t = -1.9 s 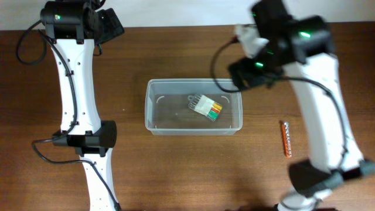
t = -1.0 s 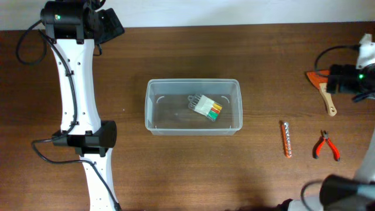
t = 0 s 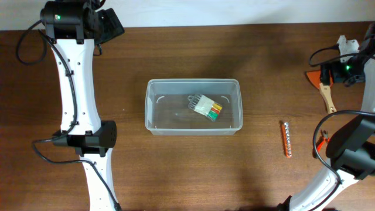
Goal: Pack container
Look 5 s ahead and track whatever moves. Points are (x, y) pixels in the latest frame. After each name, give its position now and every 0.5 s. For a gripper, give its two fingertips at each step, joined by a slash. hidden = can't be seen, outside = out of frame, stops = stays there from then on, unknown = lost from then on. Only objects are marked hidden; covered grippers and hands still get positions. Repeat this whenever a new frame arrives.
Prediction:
robot's right gripper: (321, 80)/(350, 77) (320, 81)/(348, 77) (319, 94)/(346, 91) (314, 99)/(340, 98) (314, 99)/(339, 98) (312, 99)/(337, 98) (311, 99)/(336, 99) (310, 99)/(335, 99) (310, 99)/(334, 100) (310, 98)/(335, 99) (313, 98)/(333, 98)

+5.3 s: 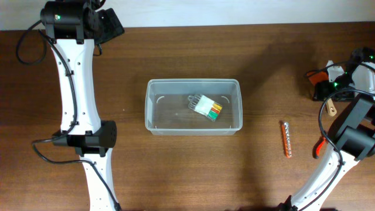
orange scraper with wooden handle: (322, 89) (322, 90) (322, 91) (323, 90) (335, 73) (302, 59) (255, 48) (209, 36) (196, 69) (195, 86) (195, 99)
robot's right gripper: (314, 100)/(332, 101) (317, 102)/(330, 102) (323, 103)/(330, 103) (324, 103)/(328, 103) (335, 89)/(337, 90) (338, 53)/(341, 52) (262, 38)/(265, 36) (222, 59)/(224, 56) (209, 83)/(210, 81) (212, 106)/(213, 104) (209, 108)/(211, 105)

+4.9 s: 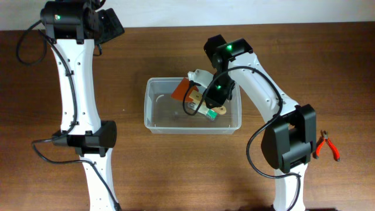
orange scraper with wooden handle: (196, 97) (192, 107) (187, 112) (183, 115) stops
robot's right gripper: (209, 107)/(211, 104) (210, 109)/(212, 105) (212, 109)/(215, 104) (213, 97)/(230, 77) (278, 86)/(314, 82) (307, 125)/(340, 140) (315, 145)/(343, 164) (313, 139)/(338, 157) (304, 142)/(327, 159) (308, 141)/(333, 154) (293, 135)/(319, 144)

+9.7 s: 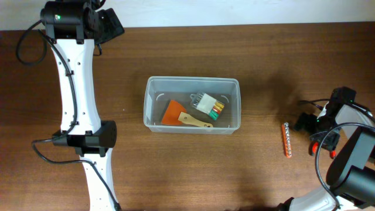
red-handled pliers: (323, 144) (323, 144) (323, 144) (322, 144) (321, 143) (322, 142) (325, 131) (327, 108) (320, 83) (265, 84) (223, 83)
robot's right gripper: (296, 132)/(319, 146) (304, 137)/(320, 148) (307, 139)/(317, 146) (308, 140)/(316, 145) (309, 141)/(314, 144) (311, 143)/(313, 144) (319, 134)/(321, 136) (334, 120)/(335, 120) (310, 83)/(311, 83) (256, 83)/(257, 82) (220, 83)/(220, 82)

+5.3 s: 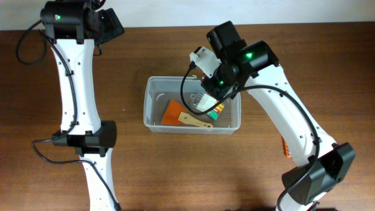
red-handled pliers: (209, 83) (205, 91) (205, 95) (207, 103) (204, 109) (199, 112) stops
robot's right gripper: (210, 87)/(210, 86) (205, 94)/(206, 94) (204, 101)/(204, 100) (201, 106)/(202, 105) (202, 114)/(204, 111) (201, 112)/(209, 100) (219, 97)/(239, 77) (271, 87)/(304, 79) (285, 104)/(322, 99) (294, 119)/(326, 121) (278, 135)/(306, 134)

